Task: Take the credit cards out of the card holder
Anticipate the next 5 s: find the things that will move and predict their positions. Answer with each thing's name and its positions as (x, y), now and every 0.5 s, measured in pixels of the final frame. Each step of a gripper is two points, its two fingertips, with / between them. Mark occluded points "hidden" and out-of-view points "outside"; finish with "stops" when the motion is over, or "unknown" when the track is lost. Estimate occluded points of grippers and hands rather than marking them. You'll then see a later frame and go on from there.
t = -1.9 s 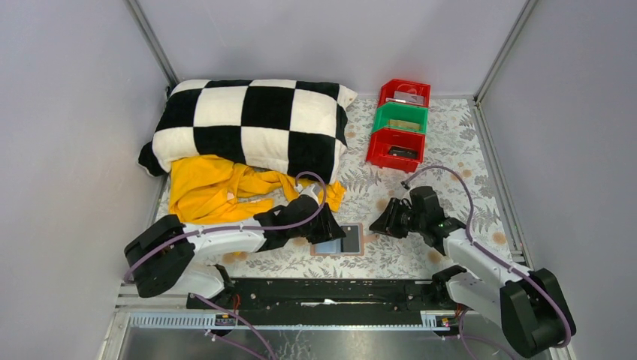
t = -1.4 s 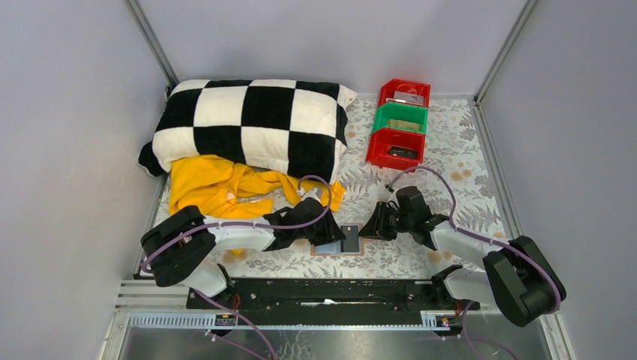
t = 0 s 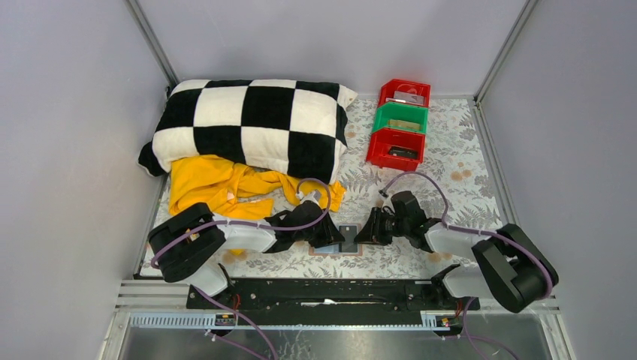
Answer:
black credit card: (347, 239) (346, 239) (344, 238) (339, 239) (335, 239) (326, 239) stops
robot's left gripper: (338, 241)/(344, 239) (338, 241)/(342, 239) (338, 241)/(338, 241) (332, 242)/(332, 242) (328, 243)/(328, 243) (321, 242)/(321, 242) (315, 242)/(315, 242) (316, 241)/(316, 241) stops
robot's right gripper: (354, 239)/(357, 240) (352, 240)/(355, 241) (351, 240)/(353, 241) (349, 240)/(350, 240) (348, 240)/(350, 241) (351, 241)/(353, 241) (344, 232)/(350, 234) (329, 237)/(337, 240) (326, 236)/(333, 240) (328, 241)/(329, 243) (326, 238)/(327, 239)

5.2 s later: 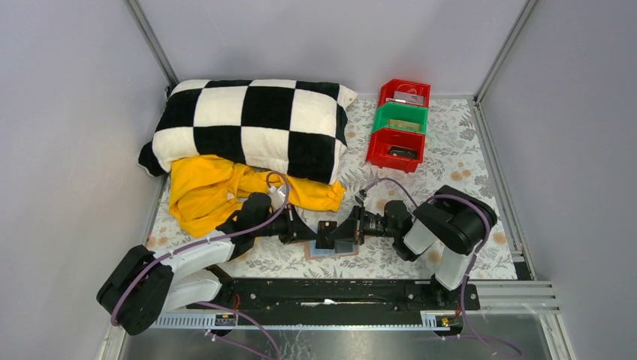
black credit card: (325, 235) (344, 190) hidden hidden hidden hidden (399, 149) stops
robot's left gripper: (318, 237)/(318, 237) (302, 214)/(311, 212) (290, 213)/(300, 211) (286, 217)/(296, 215) (283, 219)/(294, 217) (285, 219)/(296, 217) (299, 226)/(308, 224) (307, 235)/(317, 233) (306, 242)/(315, 239) stops
robot's right gripper: (327, 237)/(327, 237) (343, 193)/(343, 193) (371, 165)/(371, 165) (395, 143)/(395, 143) (402, 148)/(402, 148) (399, 140)/(399, 151) (382, 137)/(390, 146) (353, 221)/(362, 223) (348, 234)/(357, 236) stops

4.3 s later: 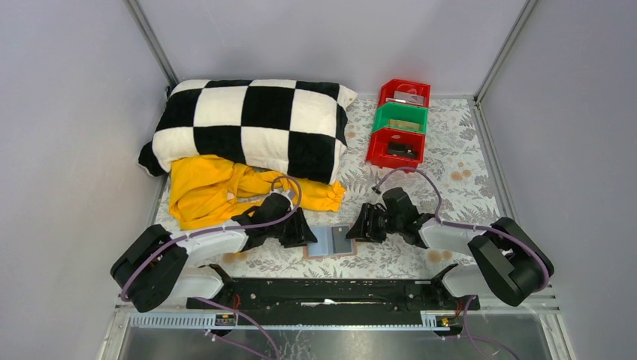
black credit card: (341, 240) (343, 239) (339, 238) hidden hidden (322, 240) stops
robot's left gripper: (307, 243)/(316, 240) (310, 242)/(318, 240) (310, 242)/(318, 240) (311, 242)/(319, 240) (308, 241)/(317, 239) (300, 230)/(309, 228) (305, 233)/(313, 232) (311, 238)/(319, 236) (317, 238)/(324, 236) stops
robot's right gripper: (346, 236)/(355, 238) (346, 230)/(356, 232) (342, 237)/(351, 239) (339, 236)/(347, 237) (331, 237)/(338, 237) (319, 239)/(326, 239) (326, 233)/(330, 234) (343, 233)/(347, 234) stops

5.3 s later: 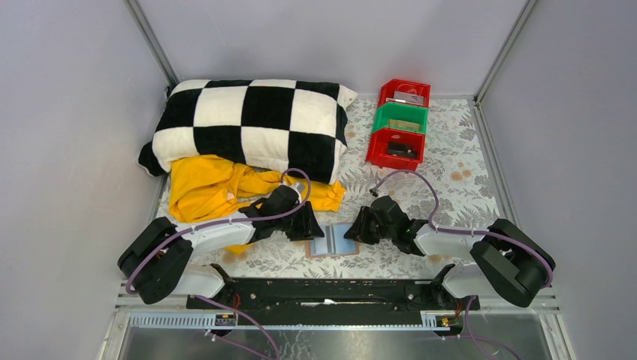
robot's left gripper: (314, 237)/(324, 235) (313, 237)/(324, 235) (316, 237)/(326, 235) (320, 240)/(331, 238) (331, 239)/(341, 238) (337, 233)/(347, 232) (318, 240)/(328, 237) (320, 242)/(329, 239) (321, 242)/(330, 238) (314, 238)/(323, 235) (313, 241)/(322, 238)
robot's right gripper: (345, 235)/(349, 236) (344, 235)/(348, 236) (344, 235)/(348, 236) (344, 235)/(348, 236) (345, 235)/(349, 236) (363, 226)/(368, 226) (338, 233)/(343, 233) (330, 239)/(334, 240) (329, 242)/(330, 243) (333, 244)/(333, 244) (336, 241)/(337, 242)

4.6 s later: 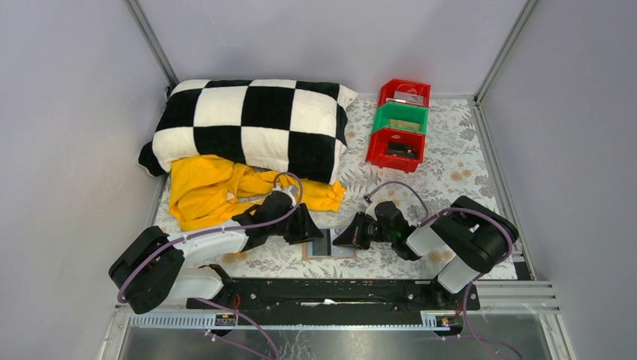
black credit card: (321, 243) (321, 243) (321, 243) (323, 242) (324, 242) (331, 236) (343, 225) (353, 211) hidden hidden hidden
robot's right gripper: (333, 242)/(333, 242) (336, 241)/(338, 242) (334, 239)/(338, 241) (334, 239)/(337, 240) (332, 239)/(336, 241) (331, 239)/(331, 239) (343, 237)/(343, 237) (363, 202)/(363, 202) (389, 150)/(389, 150) (389, 138)/(389, 138) (395, 150)/(395, 150)

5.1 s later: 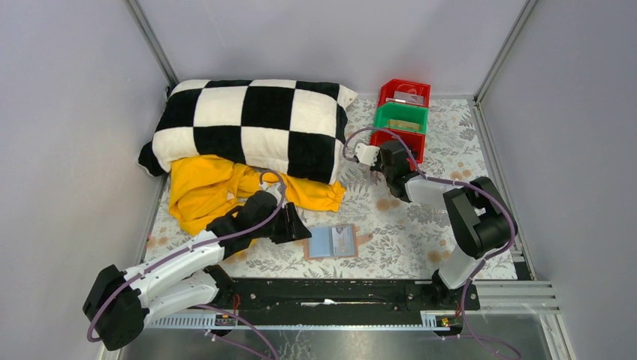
silver credit card: (342, 241) (342, 241) (342, 241) (342, 241) (342, 241) (342, 241) (340, 241) (337, 241) (334, 241) (330, 242) (328, 242)
robot's left gripper: (301, 236)/(311, 234) (301, 236)/(311, 234) (315, 235)/(325, 233) (332, 241)/(341, 239) (331, 243)/(340, 241) (330, 244)/(339, 241) (332, 244)/(339, 242) (334, 244)/(335, 244) (332, 244)/(332, 244) (327, 244)/(327, 244) (323, 245)/(323, 245)
robot's right gripper: (395, 150)/(395, 150) (398, 149)/(406, 137) (376, 169)/(393, 162) (359, 231)/(367, 233) (347, 235)/(353, 237) (345, 240)/(352, 242) (343, 240)/(348, 242) stops

